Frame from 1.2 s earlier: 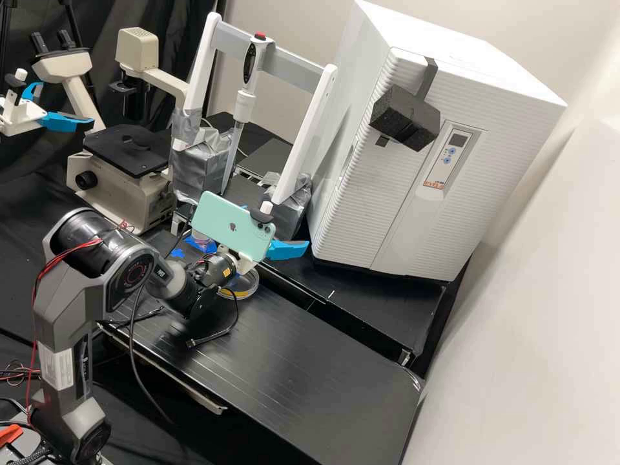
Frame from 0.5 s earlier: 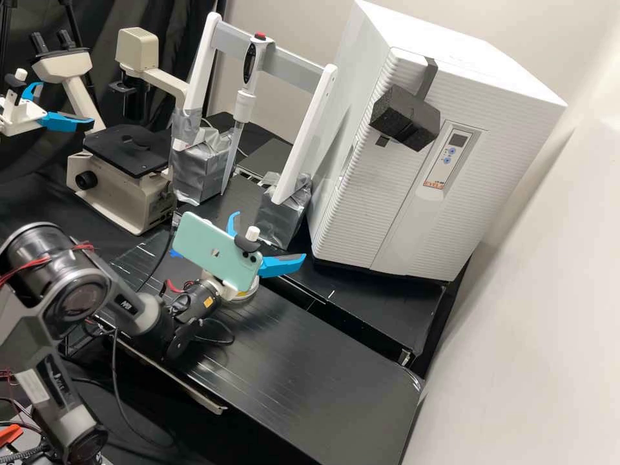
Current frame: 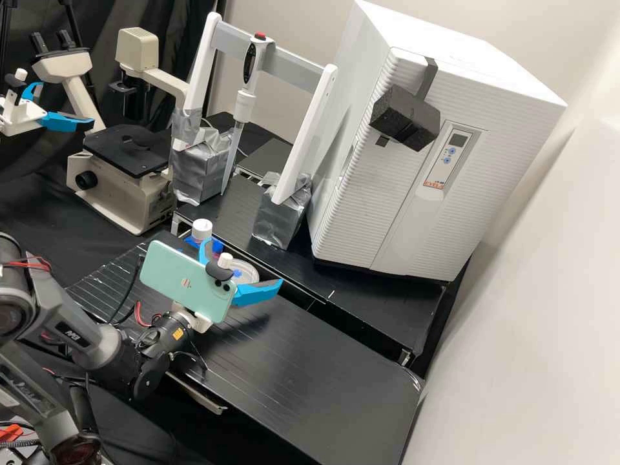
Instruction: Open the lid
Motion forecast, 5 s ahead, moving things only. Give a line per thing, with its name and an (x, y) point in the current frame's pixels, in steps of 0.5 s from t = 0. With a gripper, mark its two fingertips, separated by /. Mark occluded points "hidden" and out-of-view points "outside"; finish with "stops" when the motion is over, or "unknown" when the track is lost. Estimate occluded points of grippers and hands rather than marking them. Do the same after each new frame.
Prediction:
robot's right gripper: (287, 286)/(237, 254) (283, 289)/(233, 258) (275, 286)/(241, 264) (274, 285)/(239, 263) (280, 290)/(230, 260) (279, 290)/(230, 259) (276, 288)/(226, 259) (272, 283)/(237, 262) (273, 284)/(238, 263) stops

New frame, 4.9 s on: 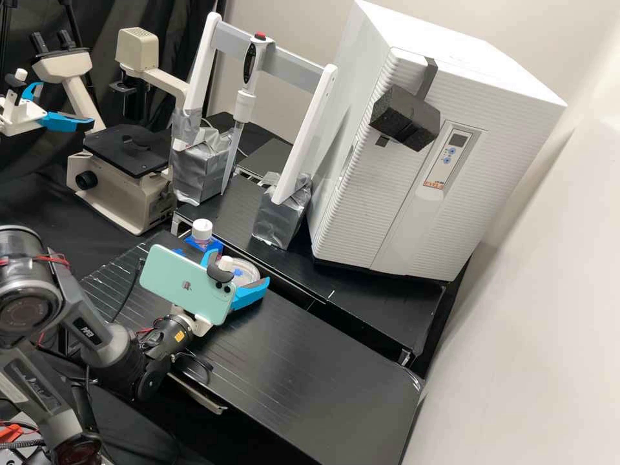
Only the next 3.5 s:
clear petri dish lid with blue tape: (236, 277) (234, 264) (269, 280) (286, 300) (295, 308) (297, 311) stops
robot's right gripper: (276, 286)/(241, 264) (273, 274)/(237, 251) (308, 294)/(276, 265) (325, 324)/(296, 291) (331, 330)/(303, 296) (336, 340)/(300, 296) (337, 340)/(297, 293) (334, 307)/(289, 262)

